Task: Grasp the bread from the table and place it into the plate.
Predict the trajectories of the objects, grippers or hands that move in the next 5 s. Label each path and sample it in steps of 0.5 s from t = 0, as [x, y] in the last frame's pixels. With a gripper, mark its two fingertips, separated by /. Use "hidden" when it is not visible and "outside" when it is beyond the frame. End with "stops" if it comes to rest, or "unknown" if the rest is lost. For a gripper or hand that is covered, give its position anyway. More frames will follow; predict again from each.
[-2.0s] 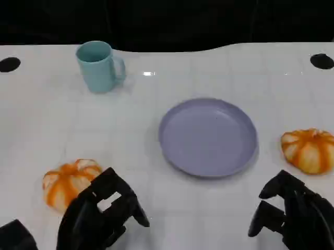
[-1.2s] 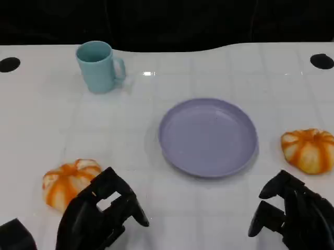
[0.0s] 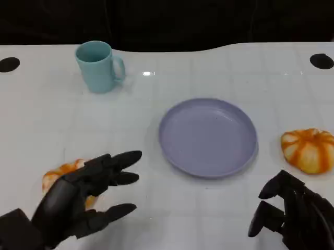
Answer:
orange striped bread roll: [73, 186] [73, 186] [73, 186] [73, 186] [73, 186] [73, 186] [73, 184] [75, 181] [77, 177] [79, 175] [80, 171]
left gripper: [136, 206]/[141, 154] [126, 214]/[135, 147] [105, 211]/[123, 142] [88, 208]/[113, 139] [78, 209]/[108, 147] [67, 212]/[100, 160] [62, 210]/[92, 161] [61, 205]/[91, 157] [61, 198]/[92, 153] [63, 194]/[92, 155] [69, 190]/[89, 154]

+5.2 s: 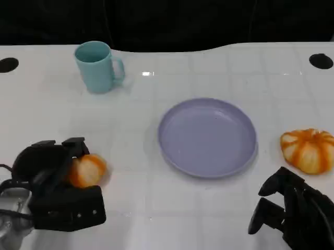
orange striped bread roll: [80, 169] [89, 161] [100, 139] [123, 129] [146, 120] [168, 117] [187, 119] [196, 121] [204, 125] [208, 123] [203, 129]
left gripper: [73, 188]/[87, 153] [85, 182]/[97, 145] [96, 158]/[109, 122] [117, 149]/[133, 112] [139, 139]/[157, 102] [160, 136]/[180, 99] [178, 139]/[201, 101] [185, 139]/[209, 103] [191, 142]/[216, 106] [192, 141]/[221, 102] [198, 140]/[221, 94]
right gripper: [262, 199]/[259, 194] [262, 199]/[259, 194] [262, 201]/[259, 195] [263, 201]/[260, 195] [263, 201]/[260, 195] [263, 201]/[260, 196] [263, 201]/[260, 196] [264, 204]/[260, 198] stops

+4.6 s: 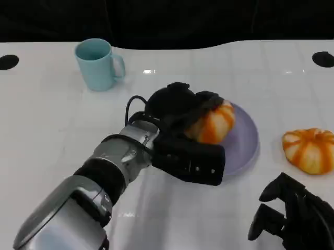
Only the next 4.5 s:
orange striped bread roll: [209, 123] [202, 131] [195, 139] [192, 142] stops
left gripper: [192, 141]/[222, 101] [199, 139]/[220, 93] [207, 137]/[218, 84] [204, 137]/[210, 82] [194, 141]/[202, 89] [182, 152]/[192, 110] [165, 161]/[175, 137] [150, 169]/[158, 159] [138, 180]/[144, 177] [130, 187]/[135, 187]

